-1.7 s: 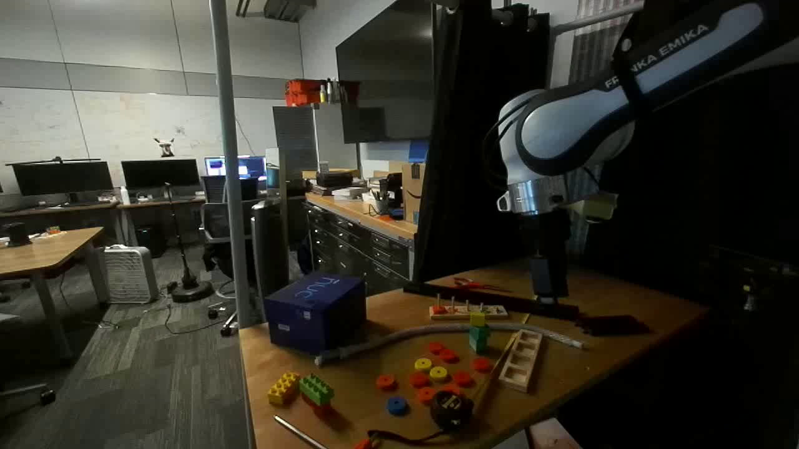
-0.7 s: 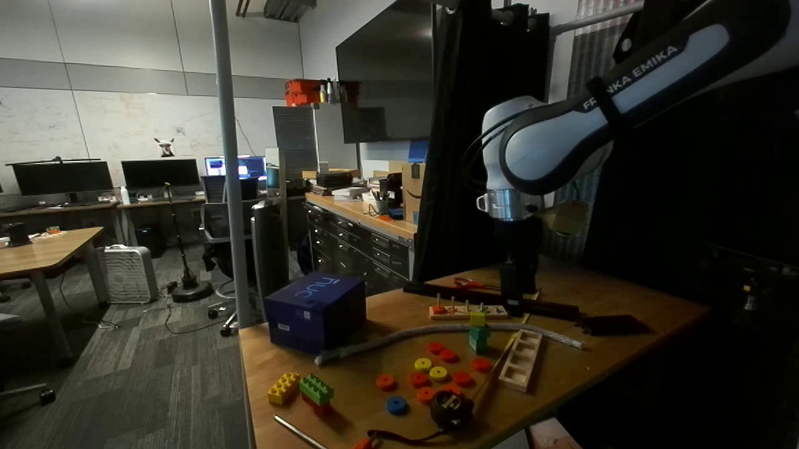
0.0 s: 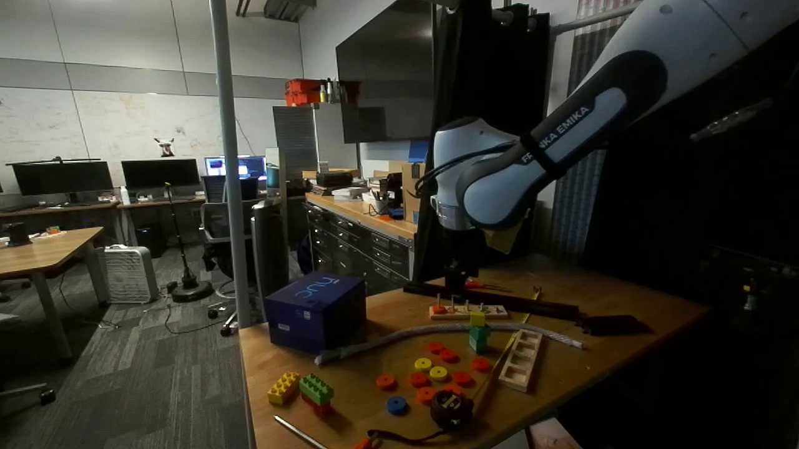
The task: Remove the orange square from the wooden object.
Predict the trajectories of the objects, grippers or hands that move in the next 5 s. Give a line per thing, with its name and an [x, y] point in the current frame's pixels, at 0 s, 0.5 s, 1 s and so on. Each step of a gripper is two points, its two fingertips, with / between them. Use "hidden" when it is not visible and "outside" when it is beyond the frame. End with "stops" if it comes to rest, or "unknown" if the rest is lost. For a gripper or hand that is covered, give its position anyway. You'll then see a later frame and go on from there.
gripper: [472, 275]/[459, 301] [452, 267]/[449, 295] [449, 268]/[456, 297] [435, 280]/[440, 306] [419, 286]/[424, 311] [417, 279]/[422, 303] [428, 280]/[429, 302] [431, 287]/[431, 307] [435, 292]/[434, 310] [437, 294]/[436, 311] [434, 301]/[432, 310]

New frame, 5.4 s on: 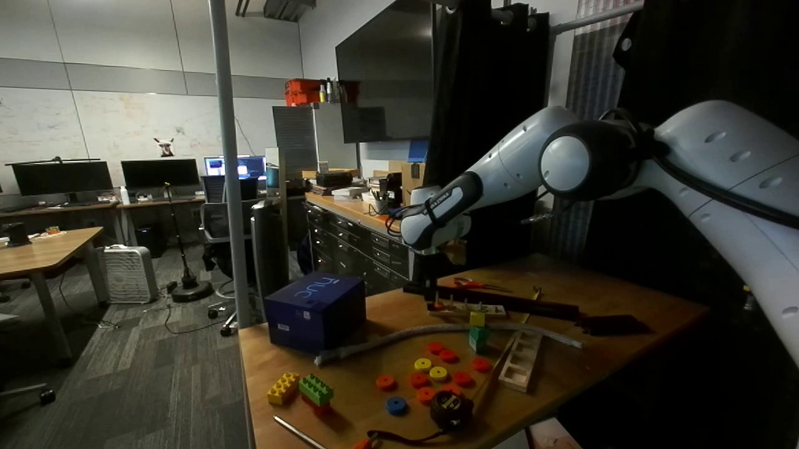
orange square piece: [437, 308] [432, 307] [425, 303] [418, 293] [412, 294] [407, 311] [403, 319] [399, 327] stops
wooden peg board: [467, 309] [462, 309] [455, 310] stops
gripper: [433, 302]/[432, 309] [429, 302]/[428, 308] [421, 298]/[419, 305] [414, 286]/[412, 293] [408, 291]/[406, 298] [402, 307]/[400, 314] [394, 325]/[393, 333] [390, 328]/[389, 331] [388, 327]/[387, 334] [373, 315]/[369, 333] [365, 282]/[356, 306]

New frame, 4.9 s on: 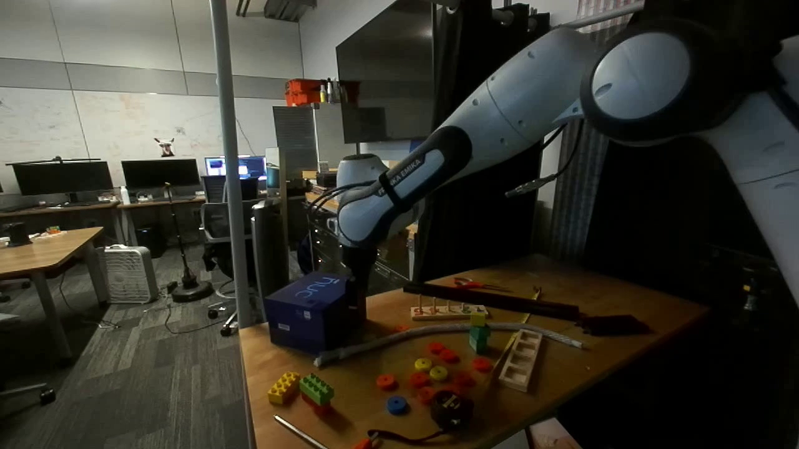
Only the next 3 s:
gripper: [363, 292]/[356, 314] [386, 260]/[371, 287] [447, 250]/[419, 277] [522, 245]/[485, 270] [560, 236]/[524, 244] [606, 239]/[566, 250] [626, 250]/[585, 263]

